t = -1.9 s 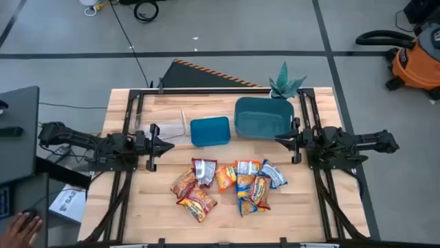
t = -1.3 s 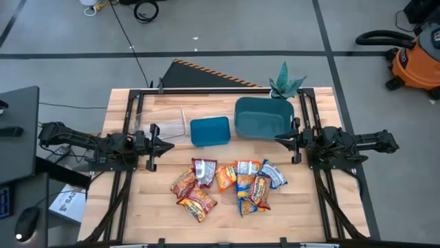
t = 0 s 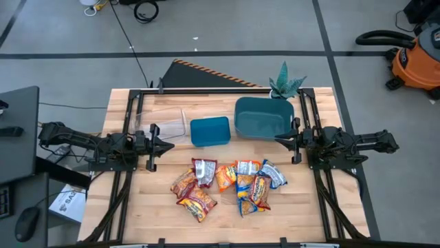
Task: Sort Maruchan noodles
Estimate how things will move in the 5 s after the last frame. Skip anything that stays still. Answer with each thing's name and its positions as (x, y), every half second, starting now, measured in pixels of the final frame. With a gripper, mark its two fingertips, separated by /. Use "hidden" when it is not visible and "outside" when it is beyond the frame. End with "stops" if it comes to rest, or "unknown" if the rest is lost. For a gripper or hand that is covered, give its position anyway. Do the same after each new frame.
robot's left gripper: (175, 145)/(175, 146) (175, 145)/(175, 146) (175, 144)/(175, 145) (176, 155)/(176, 155) (178, 182)/(178, 182) (175, 194)/(175, 195) (175, 199)/(175, 200) (172, 191)/(172, 198) (169, 188)/(169, 196) (174, 185)/(174, 193) (172, 185)/(172, 185)

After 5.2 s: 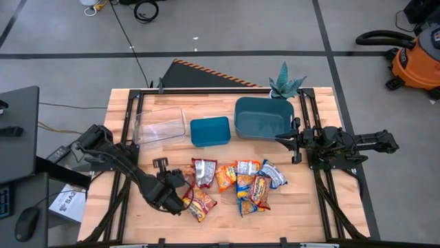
red Maruchan noodle packet: (183, 179) (183, 155) (170, 123) (161, 119) (167, 125) (170, 128) (165, 130) stops
robot's left gripper: (169, 174)/(169, 174) (175, 147)/(175, 147) (160, 114)/(160, 114) (153, 114)/(153, 115) (165, 120)/(165, 120) (166, 117)/(165, 121) (174, 130)/(175, 137) (184, 163)/(184, 170) (191, 183)/(190, 190) (191, 184)/(191, 191) (192, 188)/(192, 188)

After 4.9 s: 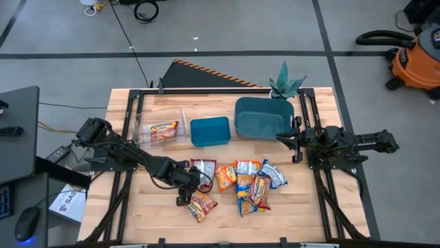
red Maruchan noodle packet: (197, 203) (190, 189) (179, 178) (179, 178) (179, 178) (177, 178) (177, 178) (176, 163) (174, 144) (170, 125) (168, 124)
dark red and white noodle packet: (203, 173) (203, 169) (202, 165) stops
robot's left gripper: (192, 188)/(192, 188) (185, 176)/(185, 176) (176, 160)/(176, 161) (177, 167)/(179, 173) (182, 159)/(185, 167) (180, 166)/(182, 172) (182, 169)/(182, 170) (178, 159)/(178, 160) (173, 129)/(173, 129) (161, 113)/(161, 114) (171, 122)/(171, 122)

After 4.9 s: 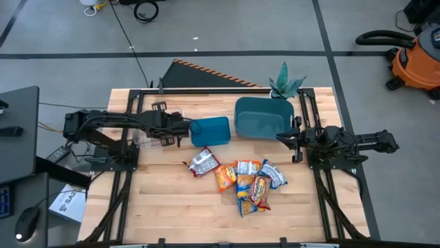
dark red and white noodle packet: (202, 162) (202, 162) (202, 162) (202, 162) (202, 162) (202, 162) (201, 162) (188, 158) (170, 145) (152, 131) (148, 129)
robot's left gripper: (167, 120)/(167, 120) (172, 119)/(172, 121) (174, 111)/(177, 118) (188, 161)/(187, 168) (185, 161)/(185, 168) (185, 160)/(186, 167) (186, 164)/(186, 165) (180, 152)/(180, 153) (154, 128)/(154, 128) (135, 118)/(136, 118) (137, 123)/(138, 124)

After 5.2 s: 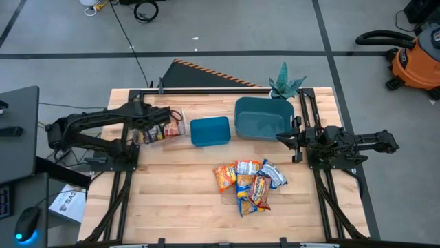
robot's left gripper: (147, 122)/(147, 122) (162, 122)/(164, 126) (168, 119)/(171, 125) (184, 126)/(185, 132) (212, 155)/(212, 162) (240, 180)/(237, 187) (250, 199)/(246, 205) (255, 206)/(250, 212) (257, 198)/(253, 204) (255, 197)/(253, 201) (255, 191)/(255, 191)

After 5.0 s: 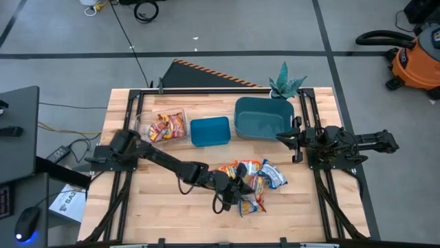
red Maruchan noodle packet: (255, 192) (218, 148) (176, 118) (171, 117) (172, 126) stops
robot's left gripper: (255, 191)/(255, 191) (218, 143)/(218, 144) (172, 108)/(172, 108) (170, 109)/(170, 109) (171, 131)/(171, 132) (167, 136)/(169, 142) (182, 131)/(184, 138) (201, 148)/(201, 155) (209, 157)/(210, 164) (229, 161)/(228, 169) (238, 157)/(236, 164)

